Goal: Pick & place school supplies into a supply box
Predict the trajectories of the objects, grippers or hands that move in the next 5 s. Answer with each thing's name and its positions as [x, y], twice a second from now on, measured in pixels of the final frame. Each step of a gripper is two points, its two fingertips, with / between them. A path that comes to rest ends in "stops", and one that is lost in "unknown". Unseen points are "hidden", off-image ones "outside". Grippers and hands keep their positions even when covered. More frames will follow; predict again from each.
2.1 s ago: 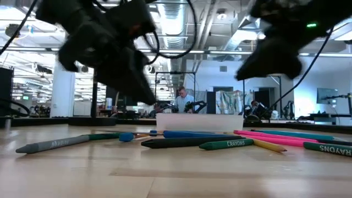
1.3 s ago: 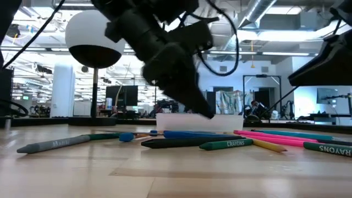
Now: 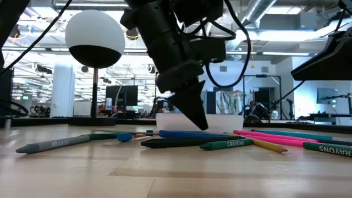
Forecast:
blue-handled tool with thin shaft: [178, 134] [176, 135] [178, 135] [178, 135] [175, 134] [173, 134] [173, 134] [173, 134] [177, 131] [191, 116] [212, 91]
robot's left gripper: [205, 125]/[206, 129] [202, 132]/[203, 135] [207, 127]/[208, 129] [204, 131]/[204, 133] [193, 141]/[193, 143] [189, 142]/[190, 144] [191, 142]/[191, 143] [191, 142]/[192, 144] [193, 139]/[194, 141] [201, 125]/[202, 127] [225, 85]/[227, 86]

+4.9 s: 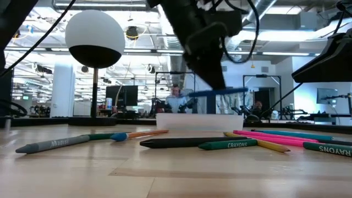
blue-handled tool with thin shaft: [211, 92] [216, 83] [209, 96] [207, 100] [208, 111] hidden hidden hidden hidden hidden hidden
robot's left gripper: [222, 94]/[223, 94] [226, 78]/[229, 78] [219, 92]/[222, 92] [217, 93]/[220, 94] [215, 109]/[218, 110] [215, 109]/[220, 111] [201, 87]/[201, 87] [147, 65]/[140, 68] [107, 72]/[104, 75] [86, 82]/[82, 86] [82, 77]/[77, 79]
robot's right gripper: [295, 80]/[293, 77] [296, 82]/[294, 79] [296, 82]/[294, 80] [296, 82]/[294, 80] [297, 84]/[294, 81] [293, 89]/[291, 86] [296, 96]/[294, 94] [288, 110]/[286, 107] [272, 123]/[270, 121] [274, 133]/[273, 131] [300, 142]/[298, 139]

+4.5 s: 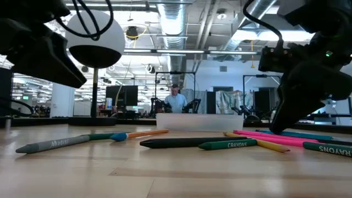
teal pen: [296, 135] [302, 135] [308, 135] [304, 130] [293, 122] [256, 101] [211, 98] [204, 114] hidden hidden hidden
robot's left gripper: [86, 82]/[82, 86] [82, 77]/[77, 79] [82, 76]/[78, 77] [83, 75]/[79, 77] [83, 76]/[79, 77] [84, 74]/[81, 76] [86, 71]/[83, 72] [86, 70]/[84, 71] [89, 71]/[88, 72] [106, 90]/[104, 91] [118, 122]/[115, 124]
robot's right gripper: [274, 133]/[273, 131] [300, 142]/[298, 139] [320, 148]/[316, 146] [316, 147]/[313, 145] [301, 137]/[299, 135] [255, 102]/[254, 101] [201, 94]/[201, 94] [202, 119]/[203, 118] [199, 116]/[200, 114] [195, 73]/[196, 72] [234, 53]/[235, 52]

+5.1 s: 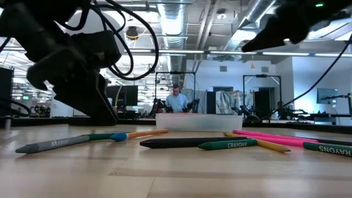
dark green crayon: [106, 136] [104, 136] [102, 136] [100, 132] [100, 126] [99, 121] [135, 99] [174, 91] [177, 94] hidden hidden
robot's left gripper: [118, 122]/[115, 124] [120, 138]/[117, 141] [109, 145]/[108, 147] [87, 145]/[86, 145] [76, 143]/[75, 143] [88, 136]/[87, 136] [144, 96]/[144, 96] [180, 89]/[180, 89] [183, 91]/[183, 91] [188, 107]/[188, 107] [185, 108]/[186, 109]
robot's right gripper: [243, 51]/[244, 50] [282, 44]/[282, 44] [294, 38]/[292, 40] [297, 47]/[295, 47] [297, 47]/[295, 47] [297, 47]/[295, 47] [297, 48]/[295, 48] [297, 48]/[295, 48] [298, 49]/[295, 49] [298, 51]/[295, 51] [298, 51]/[295, 52]

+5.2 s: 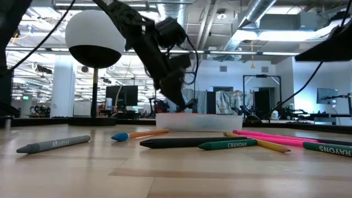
robot's left gripper: [184, 107]/[185, 107] [146, 92]/[145, 94] [108, 90]/[106, 94] [102, 77]/[100, 80] stops
robot's right gripper: [297, 60]/[294, 61] [283, 91]/[279, 92] [266, 94]/[264, 96] [272, 129]/[269, 128] [278, 143]/[276, 140] [308, 148]/[304, 144] [310, 149]/[309, 148] stops

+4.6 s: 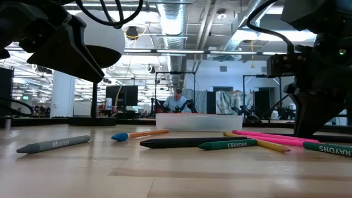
black pen: [311, 137] [311, 137] [311, 137] [302, 130] [250, 102] [208, 95] [204, 105] hidden hidden hidden hidden
robot's left gripper: [102, 77]/[100, 80] [102, 77]/[100, 80] [102, 77]/[100, 80] [102, 77]/[100, 81] [104, 74]/[103, 78] [105, 73]/[103, 77] [106, 72]/[104, 75] [106, 72]/[105, 75] [59, 107]/[50, 110] outside outside
robot's right gripper: [312, 149]/[311, 149] [310, 149]/[309, 148] [309, 149]/[306, 147] [304, 136]/[302, 135] [236, 98]/[236, 98] [203, 93]/[203, 93] [200, 108]/[200, 107] [198, 108]/[199, 106] [194, 92]/[193, 89] [203, 55]/[198, 55] [223, 42]/[212, 44]

